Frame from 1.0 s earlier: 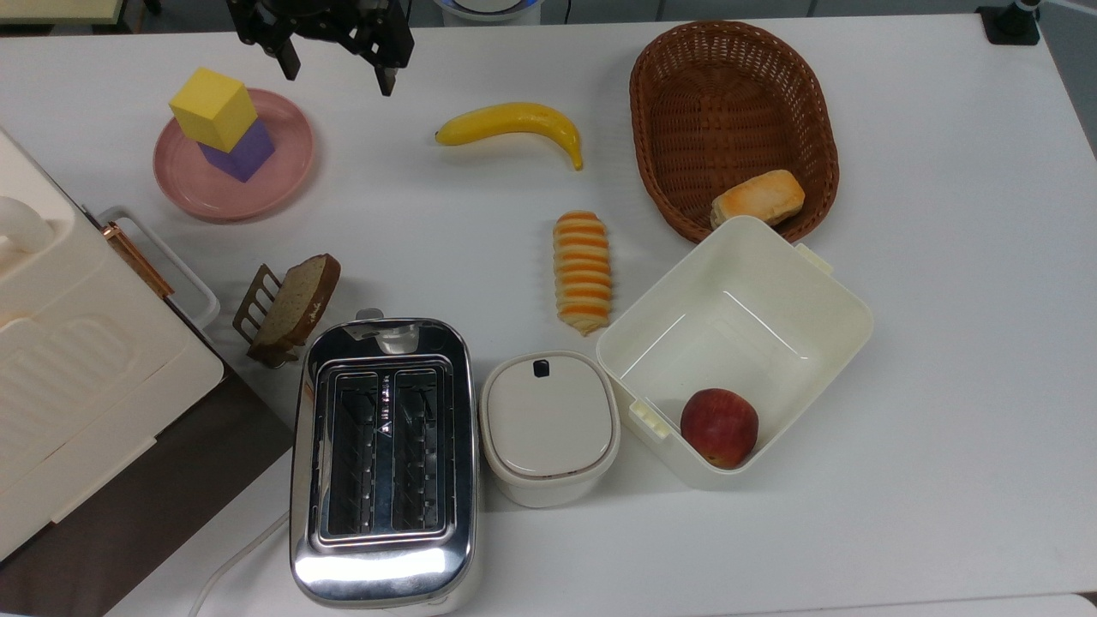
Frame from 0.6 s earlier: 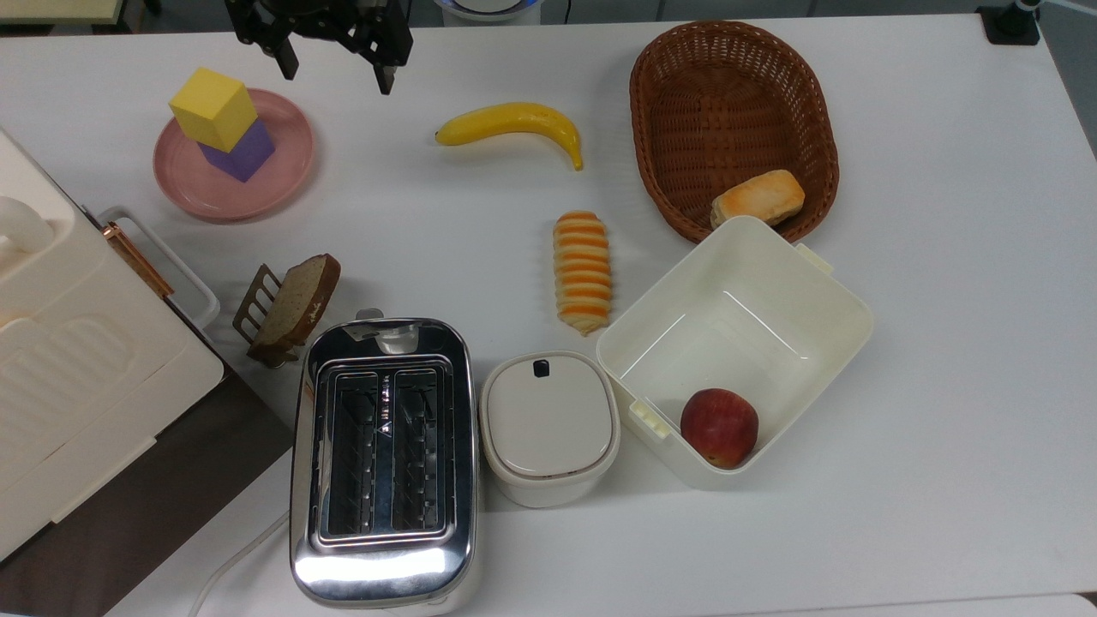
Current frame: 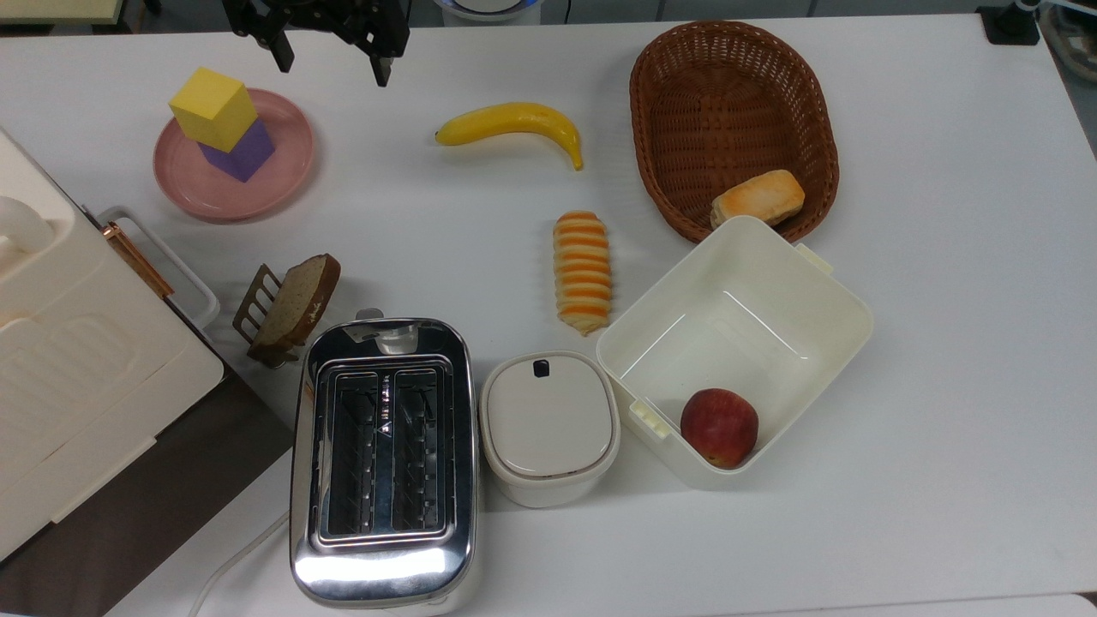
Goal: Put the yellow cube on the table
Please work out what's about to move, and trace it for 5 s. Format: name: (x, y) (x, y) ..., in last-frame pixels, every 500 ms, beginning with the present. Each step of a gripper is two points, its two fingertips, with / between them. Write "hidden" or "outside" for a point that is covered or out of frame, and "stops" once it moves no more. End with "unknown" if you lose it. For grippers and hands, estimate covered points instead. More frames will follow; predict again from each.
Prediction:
yellow cube: (213, 110) (213, 110) (213, 110) (213, 110) (213, 110) (213, 110) (211, 110) (202, 105) (204, 105) (261, 121) (338, 171)
gripper: (291, 64)/(380, 77) (223, 12)/(307, 33) (167, 30)/(243, 62) (145, 51)/(220, 85) (152, 65)/(226, 95) (160, 81)/(231, 110) (157, 83)/(229, 111) (177, 98)/(221, 115) (176, 98)/(221, 113) (229, 112)/(279, 125) (314, 151)/(363, 164)

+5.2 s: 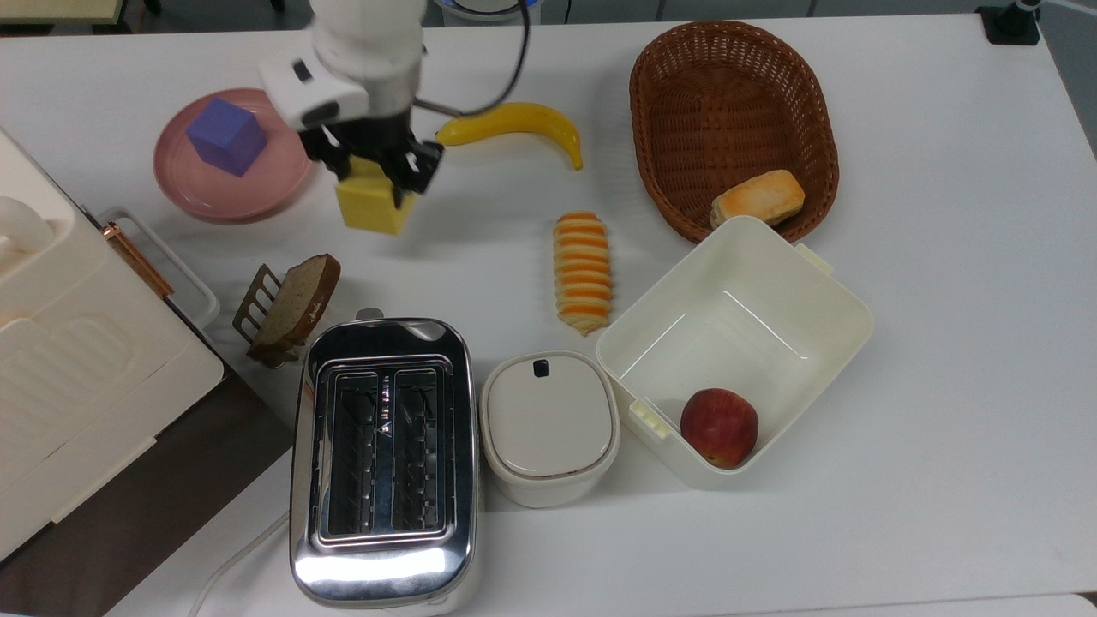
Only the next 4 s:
yellow cube: (375, 195) (397, 226) (417, 237) (413, 249) stops
gripper: (349, 186)/(397, 201) (367, 215)/(411, 230) (394, 220)/(440, 236) (372, 209)/(446, 235) (324, 181)/(404, 210) (302, 101)/(389, 135) (255, 26)/(345, 44) (270, 30)/(361, 45) unknown

